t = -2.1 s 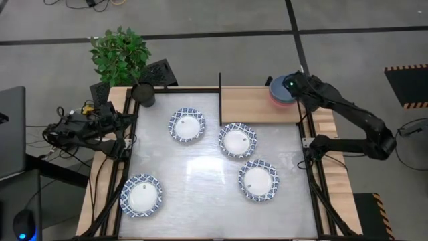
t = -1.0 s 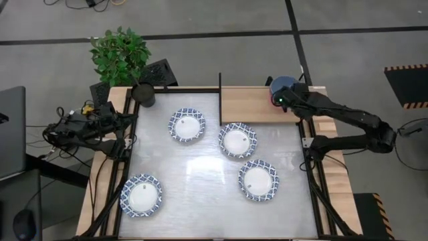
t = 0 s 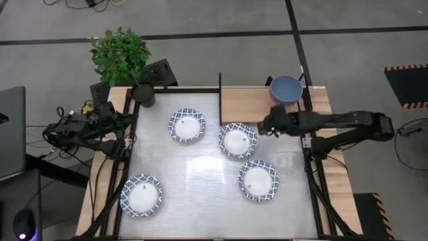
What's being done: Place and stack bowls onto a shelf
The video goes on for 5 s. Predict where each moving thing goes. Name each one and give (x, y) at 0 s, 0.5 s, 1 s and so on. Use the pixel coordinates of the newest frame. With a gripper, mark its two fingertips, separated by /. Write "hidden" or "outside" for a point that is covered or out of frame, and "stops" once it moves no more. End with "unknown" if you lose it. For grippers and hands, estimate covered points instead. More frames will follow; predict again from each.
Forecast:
blue patterned paper bowl: (237, 140) (238, 140) (238, 141) (238, 141) (241, 126) (244, 108) (246, 105) (245, 105) (244, 106) (245, 108) (242, 110)
robot's right gripper: (264, 120)/(272, 118) (250, 135)/(260, 131) (251, 140)/(257, 138) (252, 137)/(253, 137) (255, 124)/(256, 124) (259, 107)/(261, 108) (259, 103)/(261, 104) (256, 102)/(262, 102) (255, 105)/(262, 105) (255, 113)/(263, 112) (252, 116)/(260, 115)

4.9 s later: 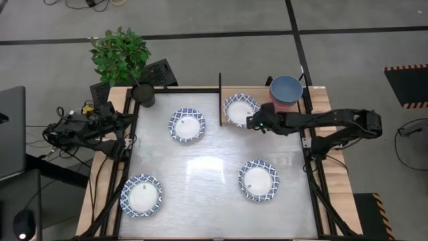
blue patterned paper bowl: (258, 180) (258, 180) (258, 180) (258, 180) (258, 180) (259, 180) (259, 175) (243, 165) (240, 138) (244, 98) (242, 94)
robot's right gripper: (253, 116)/(261, 115) (245, 130)/(251, 127) (244, 125)/(249, 123) (243, 127)/(248, 125) (256, 154)/(261, 148) (262, 167)/(267, 158) (267, 165)/(270, 161) (256, 159)/(256, 159) (254, 132)/(254, 132) (262, 92)/(262, 92) (254, 91)/(255, 91)

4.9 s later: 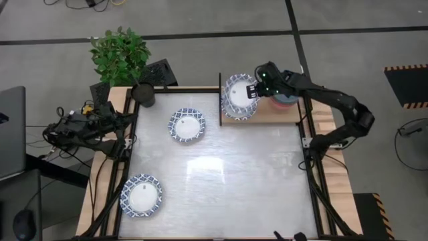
blue patterned paper bowl: (243, 93) (239, 98) (239, 100) stops
blue patterned paper bowl: (187, 125) (187, 125) (187, 125) (187, 125) (187, 125) (187, 125) (187, 125) (187, 125) (188, 125) (194, 107) (201, 85)
robot's right gripper: (255, 90)/(256, 90) (250, 95)/(251, 95) (251, 97)/(252, 97) (249, 97)/(254, 96) (249, 93)/(255, 92) (219, 120)/(221, 112) (199, 143)/(197, 135) (192, 141)/(190, 133) (195, 139)/(194, 134) (191, 141)/(191, 140) (197, 110)/(197, 109)

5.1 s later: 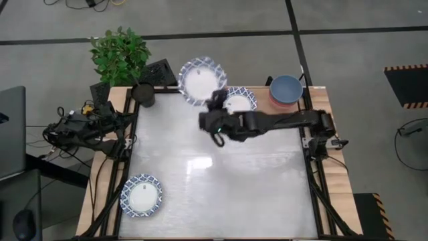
blue patterned paper bowl: (202, 81) (216, 88) (230, 95) (238, 100) stops
robot's left gripper: (138, 114)/(138, 114) (138, 114)/(138, 114) (138, 114)/(138, 114) (138, 114)/(138, 114) (138, 114)/(138, 114) (138, 114)/(138, 114) (138, 114)/(138, 114) (152, 140)/(152, 140) (152, 170)/(152, 172) (151, 169)/(150, 178) (151, 174)/(150, 179)
robot's right gripper: (207, 101)/(207, 100) (248, 88)/(248, 87) (241, 106)/(241, 105) (239, 113)/(239, 112) (239, 115)/(240, 111) (236, 118)/(238, 108) (204, 141)/(206, 129) (196, 150)/(197, 139) (203, 148)/(203, 137) stops

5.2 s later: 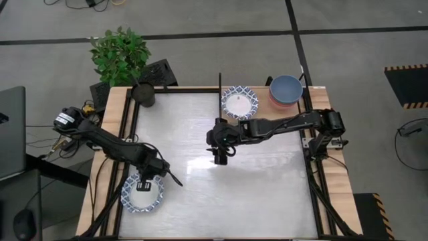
blue patterned paper bowl: (142, 192) (163, 183) (188, 145) (193, 142) (202, 131) (218, 111) (234, 90) (237, 93) (240, 96) (242, 99) (241, 101)
robot's left gripper: (151, 176)/(151, 176) (162, 165)/(162, 165) (178, 132)/(178, 132) (183, 128)/(183, 128) (184, 126)/(184, 127) (182, 119)/(188, 126) (160, 103)/(169, 112) stops
robot's right gripper: (207, 150)/(207, 139) (209, 153)/(210, 141) (208, 145)/(212, 134) (207, 138)/(212, 128) (210, 132)/(210, 131) (215, 127)/(215, 126) (250, 88)/(251, 87) (255, 88)/(256, 87) (251, 94)/(251, 94) (254, 95)/(255, 95) (251, 95)/(258, 93)

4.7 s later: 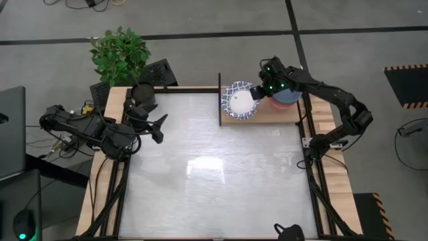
robot's left gripper: (158, 104)/(167, 113) (158, 104)/(167, 113) (154, 101)/(162, 111) (156, 111)/(161, 123) (154, 124)/(156, 134) (162, 135)/(163, 144) stops
robot's right gripper: (252, 95)/(256, 95) (252, 93)/(259, 91) (253, 79)/(260, 74) (268, 101)/(270, 92) (268, 121)/(268, 113) (268, 134)/(266, 126) (268, 138)/(266, 130) (266, 141)/(264, 133) (264, 145)/(263, 137) stops

